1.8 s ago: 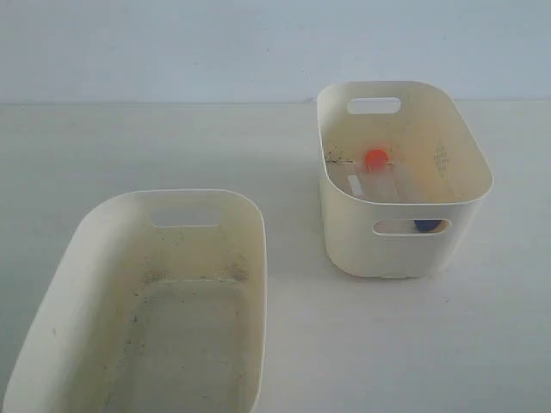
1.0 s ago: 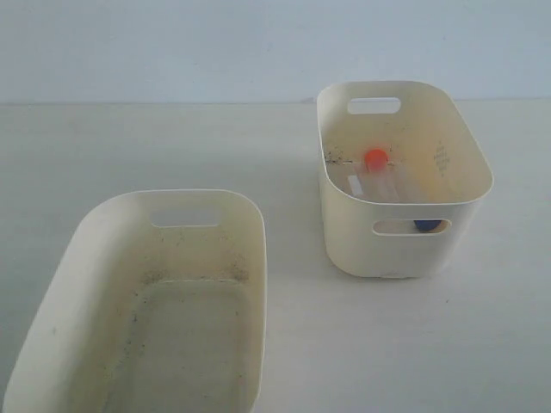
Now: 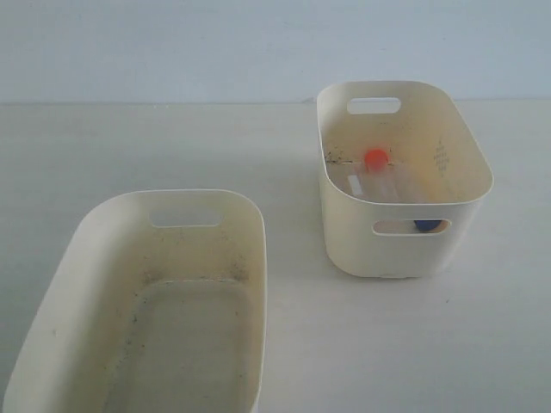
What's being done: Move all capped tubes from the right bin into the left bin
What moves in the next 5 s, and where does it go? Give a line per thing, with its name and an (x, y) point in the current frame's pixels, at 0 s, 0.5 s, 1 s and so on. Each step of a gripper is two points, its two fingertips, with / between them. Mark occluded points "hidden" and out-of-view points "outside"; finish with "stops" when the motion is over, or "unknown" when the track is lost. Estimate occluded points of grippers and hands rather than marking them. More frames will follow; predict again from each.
robot's right gripper: outside outside (520, 19)/(521, 18) outside (374, 49)/(375, 49) (388, 129)/(389, 129) (386, 161)/(387, 161) (376, 188)/(377, 188) (380, 191)/(381, 191) (379, 188)/(380, 188) (359, 187)/(398, 184)

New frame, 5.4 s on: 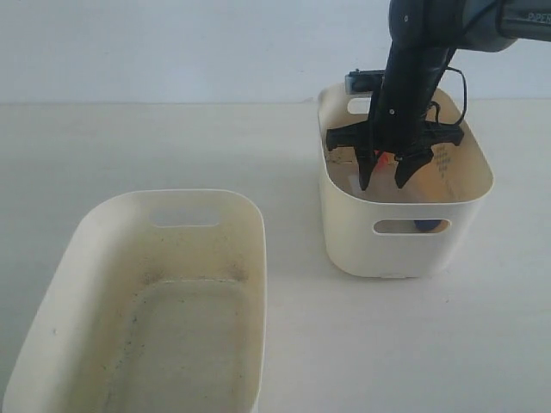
clear tube with orange cap: (381, 179) (381, 179) (381, 179) (381, 179) (381, 179) (385, 180) (402, 147) (413, 113) (274, 215) (167, 322) (168, 400)
robot's right gripper: (362, 184)/(398, 182) (361, 191)/(397, 191) (367, 189)/(403, 187) (373, 188)/(408, 185) (375, 188)/(407, 185) (375, 203)/(404, 201) (380, 202)/(404, 200) (386, 123)/(413, 122) (193, 302)/(227, 272) (153, 363)/(214, 298) (264, 207)/(264, 207)

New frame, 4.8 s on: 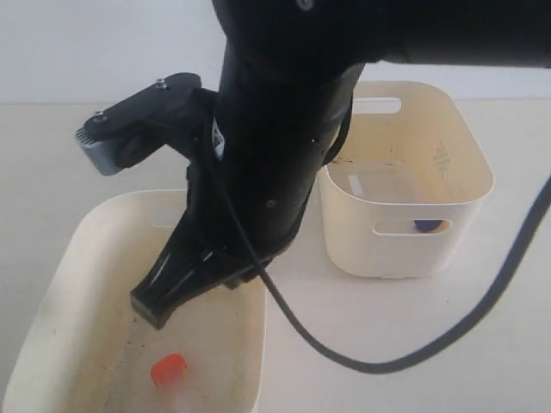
clear tube with orange cap: (181, 398) (150, 404) (143, 406) stops
labelled clear tube with orange cap: (357, 191) (357, 191) (357, 191) (357, 191) (357, 191) (357, 191) (357, 191) (360, 192) (372, 196) (377, 151) (342, 140)
robot's right gripper: (217, 289)/(220, 286) (348, 78)/(348, 78) (412, 86)/(412, 86) (367, 117)/(367, 117) (368, 163)/(369, 163) (384, 170)/(385, 170) (382, 191)/(382, 191) (354, 196)/(396, 198) (352, 216)/(388, 218) (354, 201)/(382, 202) (351, 83)/(383, 86)

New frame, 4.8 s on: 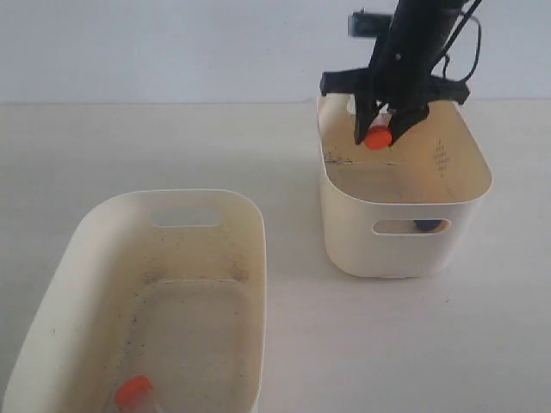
clear tube with orange cap: (143, 406) (143, 406) (143, 406) (143, 406) (132, 408) (115, 411) (108, 411) stops
labelled clear tube with orange cap: (380, 124) (287, 165) (213, 205) (184, 232) (164, 311) (142, 363) stops
robot's right gripper: (354, 135)/(384, 137) (298, 85)/(333, 87) (178, 301)/(215, 270) (190, 277)/(224, 247) (190, 283)/(230, 248) (236, 239)/(236, 239) (359, 70)/(359, 69) (414, 113)/(415, 113) (371, 141)/(371, 141) (381, 173)/(381, 173) (380, 197)/(381, 197)

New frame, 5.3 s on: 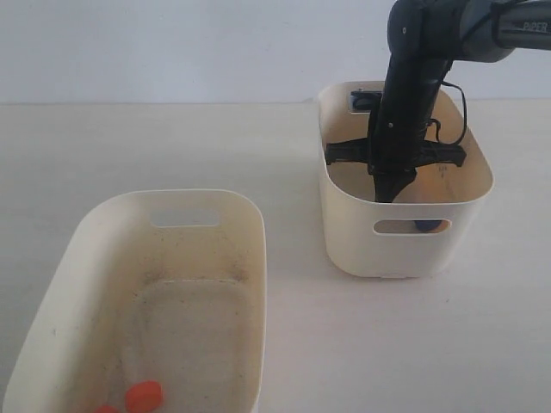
robot's right gripper: (380, 204)/(380, 204) (380, 204)/(380, 204) (377, 204)/(377, 204) (357, 205)/(357, 205) (347, 197)/(347, 197) (350, 196)/(350, 196) (316, 196)/(377, 206) (316, 202)/(380, 211) (318, 201)/(372, 211) (318, 200)/(363, 211) (330, 202)/(352, 207)

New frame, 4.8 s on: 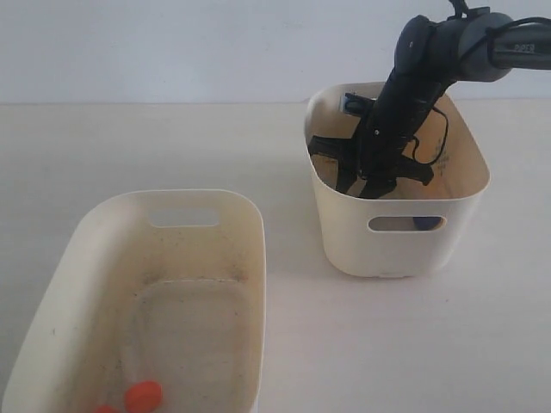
clear tube with blue cap: (353, 198) (357, 164) (347, 107) (239, 146) (194, 287) (189, 354) stops
robot's right gripper: (329, 203)/(351, 208) (324, 165)/(347, 170) (337, 90)/(365, 95) (194, 188)/(230, 178) (165, 285)/(209, 253) (241, 216)/(241, 216) (343, 66)/(343, 66) (387, 113)/(387, 113) (379, 150)/(379, 150) (388, 181)/(388, 181) (392, 196)/(393, 196)

